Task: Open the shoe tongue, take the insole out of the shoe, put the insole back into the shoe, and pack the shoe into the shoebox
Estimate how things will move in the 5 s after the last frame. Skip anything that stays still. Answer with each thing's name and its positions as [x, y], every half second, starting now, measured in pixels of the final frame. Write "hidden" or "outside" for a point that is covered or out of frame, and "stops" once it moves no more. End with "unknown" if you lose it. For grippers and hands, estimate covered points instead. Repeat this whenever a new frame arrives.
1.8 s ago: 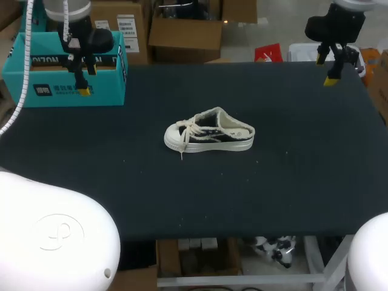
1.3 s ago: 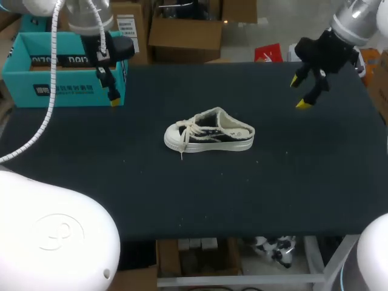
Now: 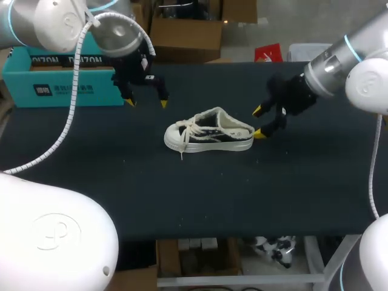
robot's left gripper: [149, 100] [167, 103] [174, 103] [177, 104] [182, 105] [185, 107] [199, 108] [211, 112] [213, 115] [208, 112] [178, 112]
robot's right gripper: [258, 123] [256, 130] [253, 134] [247, 136] [245, 138] [241, 138] stops

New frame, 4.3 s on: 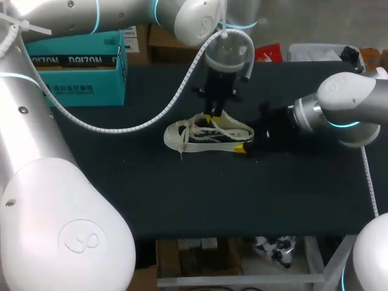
robot's left gripper: [211, 117] [190, 107] [171, 116] [179, 101] [181, 91] [201, 97] [215, 110] [215, 124] [212, 136] [214, 141] [215, 140]

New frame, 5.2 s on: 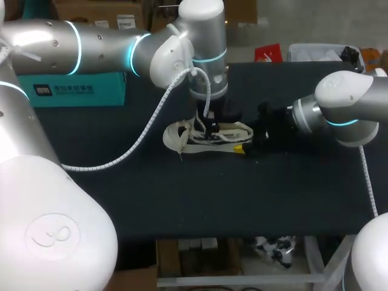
blue and white insole: [210, 135] [210, 135] [210, 133] [211, 132] [212, 130] [214, 127] [217, 123] [217, 122] [217, 122] [221, 120] [228, 116]
robot's left gripper: [215, 139] [215, 136] [215, 129] [217, 127] [225, 123] [227, 118] [222, 114] [225, 117] [229, 115] [232, 113] [238, 108]

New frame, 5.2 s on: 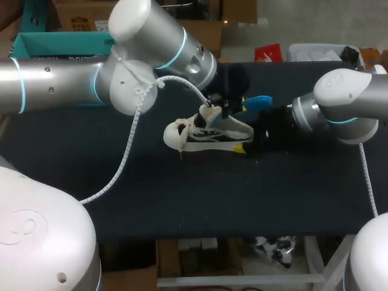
black and white canvas shoe: [208, 132] [208, 132] [208, 132] [208, 132] [208, 132] [208, 132] [208, 132] [208, 132] [206, 129] [201, 125] [202, 134]
blue and white insole: [231, 114] [245, 102] [236, 85] [213, 75] [173, 81] [149, 93] [142, 97] [135, 102] [137, 95] [152, 73] [161, 66]
robot's left gripper: [244, 105] [252, 93] [248, 68] [211, 59] [173, 70] [139, 85] [126, 94] [125, 96] [137, 81] [151, 57] [161, 54]
robot's right gripper: [240, 138] [253, 138] [266, 119] [254, 98] [238, 101] [227, 106] [223, 110] [221, 114] [219, 112] [213, 113] [215, 125]

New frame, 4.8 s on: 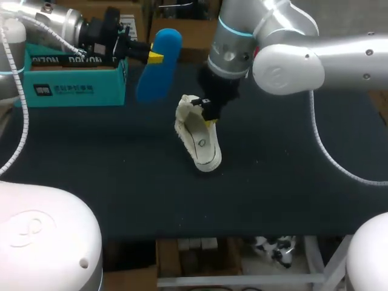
black and white canvas shoe: [198, 132] [209, 137] stops
blue and white insole: [159, 66] [164, 67] [171, 67] [179, 79] [187, 91] [192, 97] [195, 98] [196, 99] [195, 100] [195, 100] [201, 102]
robot's left gripper: [158, 54] [164, 54] [169, 53] [173, 66] [182, 83] [187, 81] [191, 82] [190, 84] [190, 84] [190, 84] [194, 91]
robot's right gripper: [211, 122] [221, 124] [230, 123] [239, 126] [256, 128] [249, 130] [248, 128] [248, 129] [244, 127] [241, 132] [238, 135]

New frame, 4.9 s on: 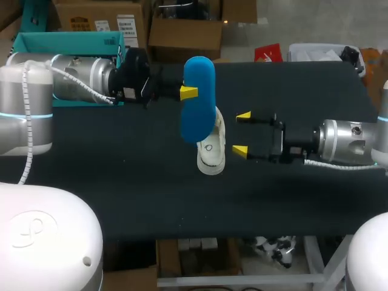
blue and white insole: [198, 100] [210, 110] [219, 114] [219, 114] [219, 114] [220, 117] [222, 122] [223, 127] [223, 133] [223, 135] [222, 145]
robot's left gripper: [192, 87] [203, 100] [214, 104] [212, 103] [214, 104] [215, 105] [199, 105] [179, 107] [180, 101] [181, 101] [186, 99]
robot's right gripper: [239, 135] [232, 135] [226, 135] [229, 134] [231, 134] [231, 135] [241, 134] [236, 143] [233, 146] [234, 148] [231, 156]

